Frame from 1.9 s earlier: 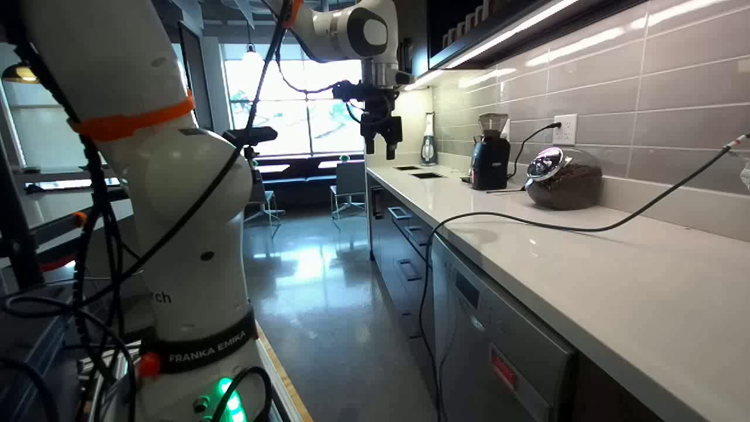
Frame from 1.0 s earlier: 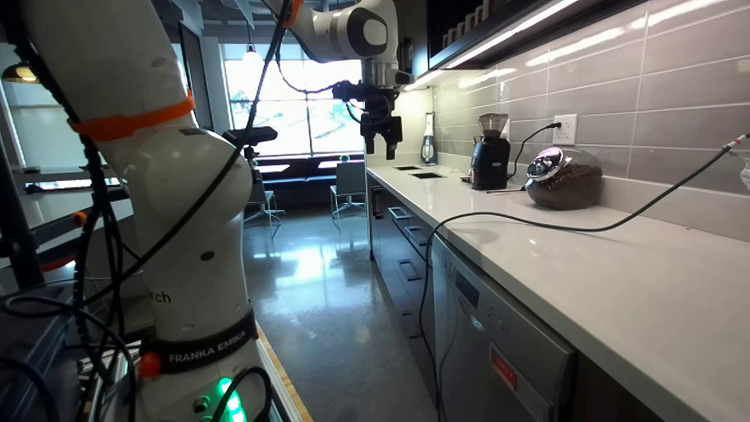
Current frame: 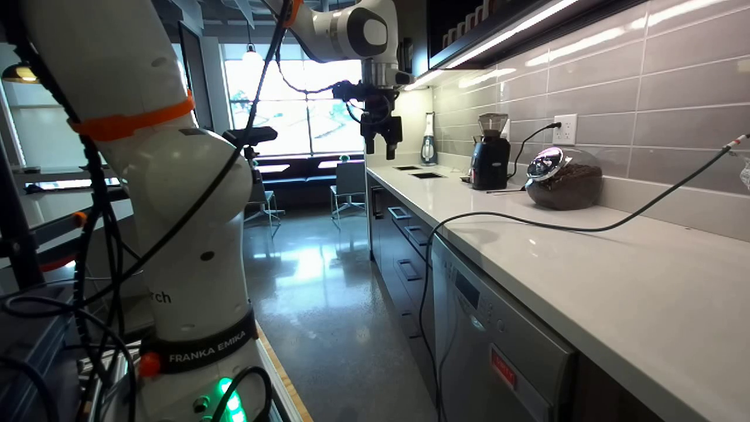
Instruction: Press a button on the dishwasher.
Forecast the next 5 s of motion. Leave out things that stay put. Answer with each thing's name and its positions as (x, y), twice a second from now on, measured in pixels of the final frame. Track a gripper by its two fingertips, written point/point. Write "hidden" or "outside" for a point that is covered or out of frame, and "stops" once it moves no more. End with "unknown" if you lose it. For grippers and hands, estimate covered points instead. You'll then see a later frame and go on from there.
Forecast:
gripper: (391, 160)/(372, 155) (391, 160)/(372, 155) (391, 160)/(372, 155) (391, 160)/(372, 155) (392, 165)/(373, 160) (398, 187)/(379, 180) (406, 206)/(388, 197) (409, 222)/(391, 212) (414, 244)/(396, 232) (420, 266)/(402, 252) (422, 264)/(404, 250)

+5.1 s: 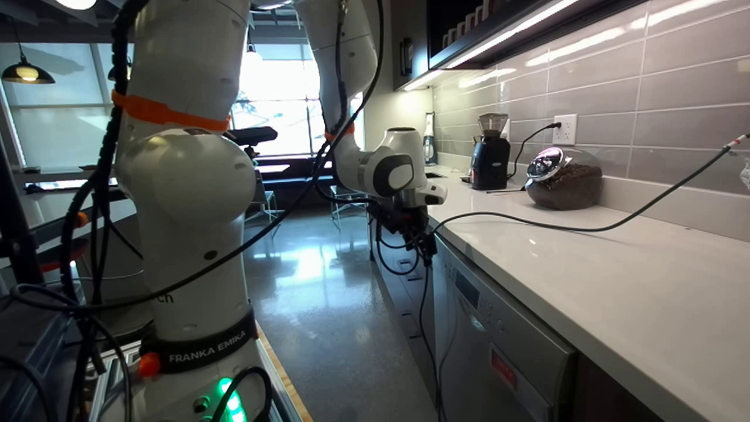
gripper: (428, 265)/(410, 251) (436, 276)/(419, 261) (435, 277)/(427, 269) (436, 276)/(436, 276) (440, 277)/(440, 277) (441, 276)/(441, 276) (445, 274)/(444, 274) (453, 279)/(453, 279) stops

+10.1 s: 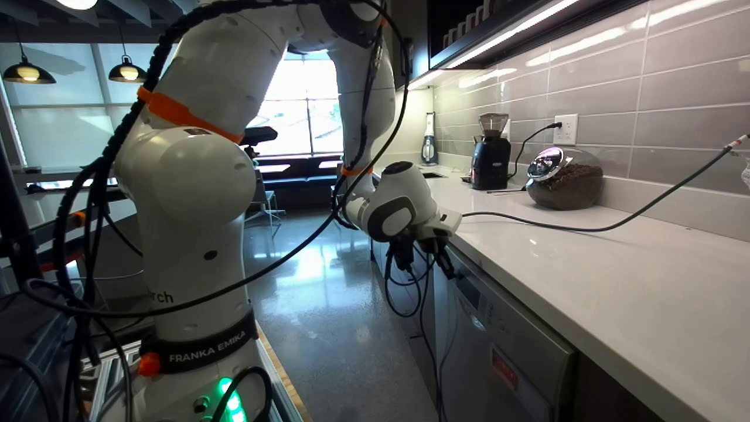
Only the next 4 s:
gripper: (451, 277)/(451, 277) (455, 285)/(455, 285) (463, 296)/(463, 296) (461, 310)/(457, 303) (457, 311)/(442, 292) (448, 296)/(428, 278) (436, 272)/(412, 258) (431, 259)/(404, 247) (430, 255)/(401, 243)

